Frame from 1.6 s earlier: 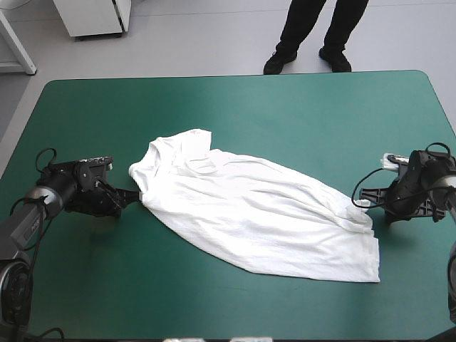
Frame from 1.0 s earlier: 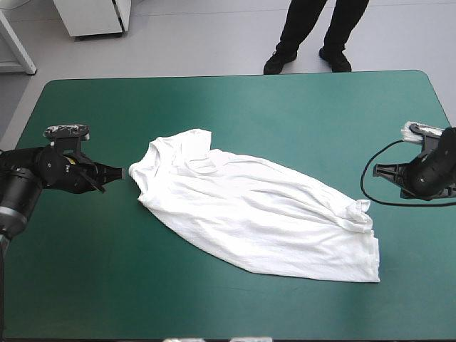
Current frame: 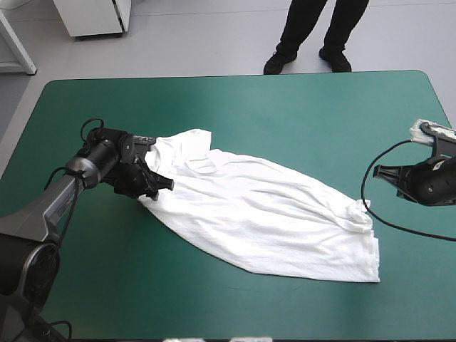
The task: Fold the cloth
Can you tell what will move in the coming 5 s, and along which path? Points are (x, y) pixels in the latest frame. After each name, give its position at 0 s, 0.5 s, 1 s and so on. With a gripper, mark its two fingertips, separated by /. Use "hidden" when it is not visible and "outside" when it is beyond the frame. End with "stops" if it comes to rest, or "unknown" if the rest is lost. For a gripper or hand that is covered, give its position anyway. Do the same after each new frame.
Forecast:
white T-shirt: (256, 211) (256, 211) (256, 211) (256, 211) (256, 211) (256, 211) (252, 177) (247, 131) (258, 85) (240, 144) (248, 184)
left gripper: (155, 200)/(135, 197) (156, 203)/(145, 201) (156, 204)/(152, 204) (156, 204)/(152, 204) (157, 204)/(153, 204) (156, 205)/(153, 204) (140, 146)/(136, 147) (117, 67)/(112, 70) (81, 9)/(75, 12) (96, 38)/(92, 42) (155, 142)/(151, 143)
right gripper: (399, 196)/(420, 200) (375, 206)/(398, 208) (356, 221)/(380, 221) (357, 264)/(383, 266) (358, 279)/(383, 281) (359, 280)/(369, 281) (373, 206)/(378, 208) (394, 107)/(398, 111) (442, 29)/(447, 33) (403, 59)/(407, 63) (343, 146)/(347, 147)

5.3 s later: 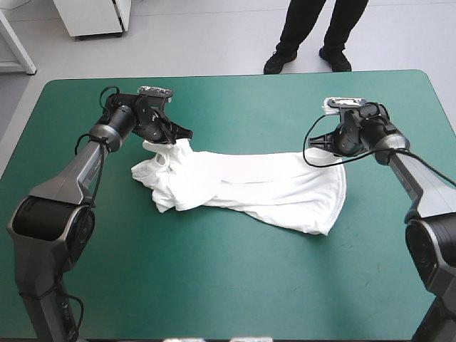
white T-shirt: (247, 185) (247, 185) (247, 185) (247, 185) (247, 185) (247, 185) (247, 185) (247, 185) (247, 185) (246, 169) (245, 153)
left gripper: (168, 146)/(164, 146) (176, 150)/(152, 148) (175, 137)/(150, 135) (155, 155)/(130, 154) (147, 178)/(120, 177) (163, 194)/(138, 193) (174, 207)/(153, 206) (173, 208)/(169, 207) (173, 208)/(170, 207) (156, 161)/(152, 162) (137, 113)/(133, 115)
right gripper: (334, 154)/(338, 155) (329, 153)/(352, 154) (331, 148)/(357, 151) (342, 162)/(369, 165) (350, 181)/(378, 184) (351, 187)/(378, 189) (352, 190)/(378, 192) (346, 189)/(373, 191) (320, 219)/(346, 219) (338, 176)/(357, 178) (357, 131)/(369, 134)

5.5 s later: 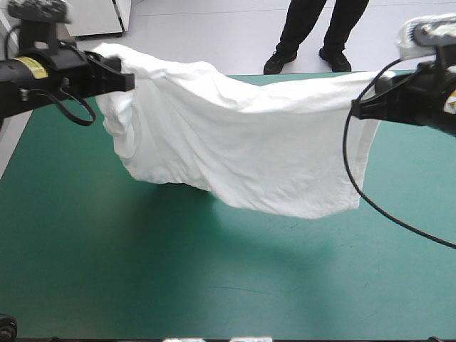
white T-shirt: (244, 136) (232, 76) (236, 195) (241, 236) (244, 229) (243, 226) stops
left gripper: (118, 63)/(114, 66) outside (130, 150)/(126, 154) (154, 152)/(149, 154) (172, 150)/(164, 150) (173, 144)/(160, 142) (175, 138)/(155, 134) (161, 135)/(138, 133) (145, 186)/(121, 186) (150, 235)/(125, 235) (144, 245)/(119, 246)
right gripper: (378, 84)/(382, 88) outside (374, 169)/(378, 173) (350, 168)/(354, 171) (331, 163)/(339, 165) (329, 156)/(344, 157) (328, 149)/(350, 150) (335, 147)/(361, 149) (348, 164)/(374, 167) (356, 193)/(381, 195) (356, 193)/(381, 195)

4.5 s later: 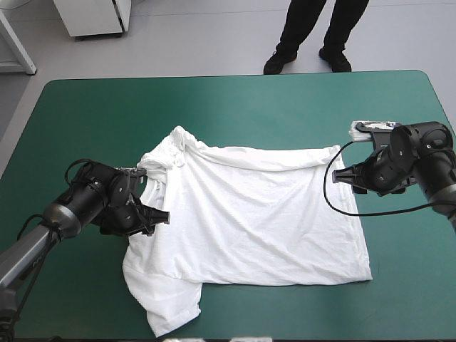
white T-shirt: (243, 223) (243, 223) (243, 223) (233, 214) (195, 203) (183, 198) (176, 195) stops
left gripper: (150, 235)/(125, 234) (144, 245)/(119, 246) (141, 244)/(133, 244) (111, 227)/(107, 227) (79, 182)/(74, 183) (80, 168)/(66, 170) (88, 161)/(63, 165) (109, 159)/(80, 162) (149, 174)/(123, 173) (181, 210)/(157, 207) (211, 257)/(188, 253)

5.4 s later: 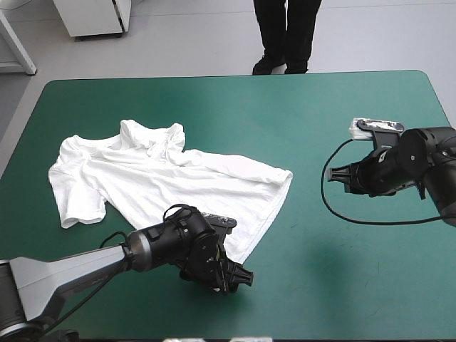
white T-shirt: (174, 194) (174, 194) (174, 194) (174, 194) (174, 194) (174, 186) (173, 176) (192, 164) (227, 122) (248, 109) (243, 94)
left gripper: (232, 292)/(210, 286) (224, 288)/(211, 284) (215, 284)/(211, 282) (215, 284)/(211, 282) (215, 284)/(211, 282) (209, 252)/(204, 250) (201, 213)/(197, 212) (181, 139)/(177, 137) (124, 55)/(119, 56) (88, 4)/(83, 6) outside
right gripper: (347, 192)/(371, 196) (324, 184)/(349, 183) (300, 176)/(327, 170) (281, 177)/(305, 171) (276, 185)/(299, 178) (283, 173)/(299, 169) (292, 158)/(299, 156) (317, 119)/(322, 121) (368, 47)/(373, 50) (399, 2)/(405, 5) outside

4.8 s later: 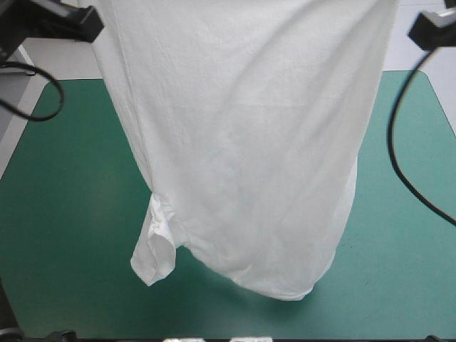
white T-shirt: (246, 128) (239, 48) (253, 56) (252, 97) (253, 102) (254, 109) (254, 139) (255, 169) (257, 195) (256, 204) (256, 204)
left gripper: outside outside (162, 20)/(158, 21) (184, 76)/(180, 76) (188, 105)/(184, 105) (191, 122)/(187, 122) (184, 181)/(180, 182) (178, 239)/(174, 241) (176, 277)/(173, 279) (169, 280)/(153, 295) (169, 236)/(158, 263)
right gripper: outside outside (322, 20)/(327, 22) (312, 80)/(316, 80) (313, 108)/(318, 108) (318, 141)/(322, 142) (331, 199)/(334, 200) (343, 256)/(347, 259) (353, 289)/(357, 292) (357, 291)/(368, 302) (369, 230)/(370, 259)

